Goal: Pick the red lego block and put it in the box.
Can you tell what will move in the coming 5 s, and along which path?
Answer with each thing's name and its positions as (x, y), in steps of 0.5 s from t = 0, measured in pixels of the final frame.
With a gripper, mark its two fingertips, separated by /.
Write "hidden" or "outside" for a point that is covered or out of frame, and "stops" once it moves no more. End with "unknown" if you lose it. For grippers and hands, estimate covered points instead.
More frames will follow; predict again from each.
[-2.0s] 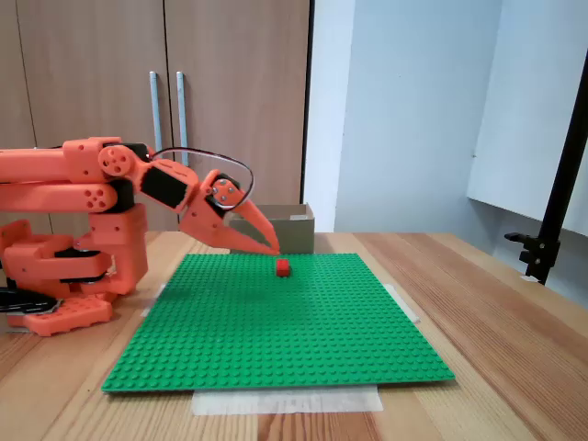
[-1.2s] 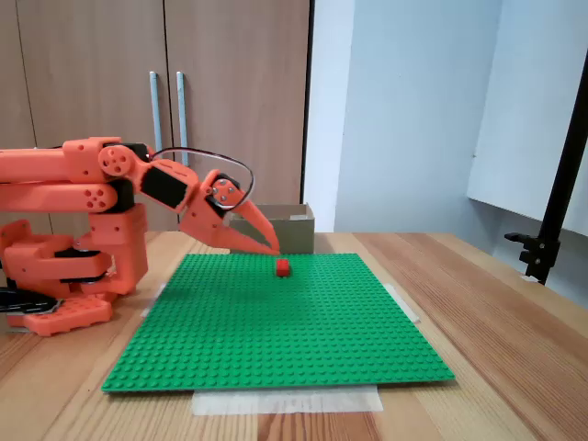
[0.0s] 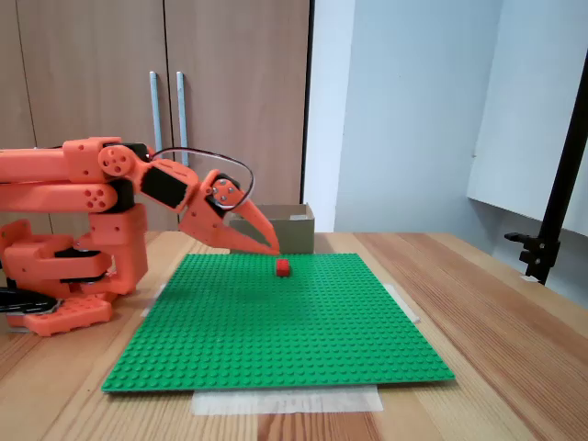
gripper: (263, 287)/(264, 287) (263, 287)/(264, 287) (263, 287)/(264, 287) (263, 287)/(264, 287) (263, 287)/(264, 287) (263, 287)/(264, 287) (263, 287)/(264, 287) (263, 287)/(264, 287) (264, 288)/(264, 287) (264, 276)/(264, 276) (282, 236)/(282, 236)

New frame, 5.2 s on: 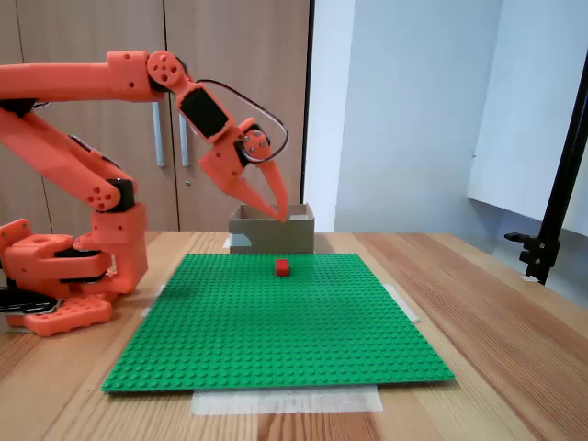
gripper: (286, 223)/(286, 223) (294, 211)/(294, 211) (294, 220)/(294, 220) (290, 238)/(290, 238) (282, 249)/(297, 248) (274, 255)/(297, 254) (270, 261)/(293, 261) (270, 265)/(293, 264) (271, 269)/(294, 268) (272, 272)/(295, 270) (277, 273)/(297, 271)

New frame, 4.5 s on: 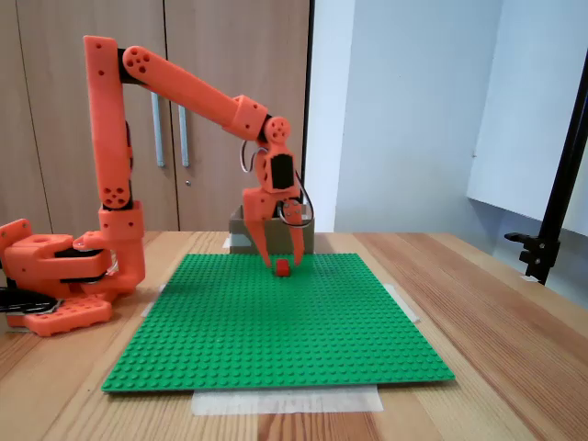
red lego block: (282, 267) (283, 267) (283, 267) (282, 267) (283, 260) (286, 239) (288, 215) (285, 203) (277, 201) (271, 198) (273, 197)
gripper: (272, 272)/(295, 270) (277, 273)/(297, 271) (277, 274)/(294, 272) (277, 274)/(288, 273) (272, 274)/(282, 273) (282, 245)/(292, 243) (286, 218)/(295, 216) (279, 206)/(287, 204) (270, 195)/(277, 191) (267, 201)/(274, 198) (269, 203)/(275, 199)

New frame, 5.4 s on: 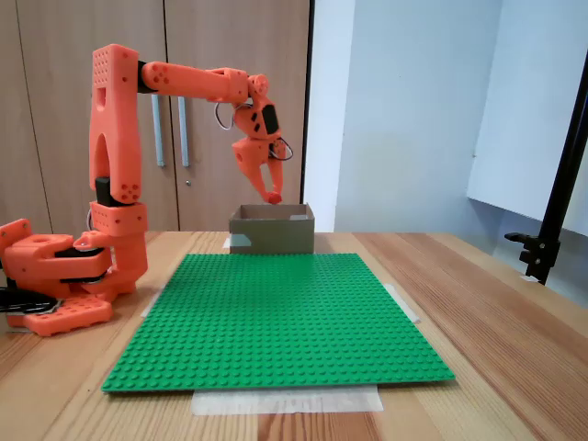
gripper: (269, 203)/(276, 199) (269, 202)/(282, 195) (276, 188)/(282, 183) (297, 184)/(301, 179) (294, 206)/(294, 206) (273, 245)/(273, 245) (257, 275)/(257, 275) (250, 288)/(250, 288) (247, 294)/(247, 294) stops

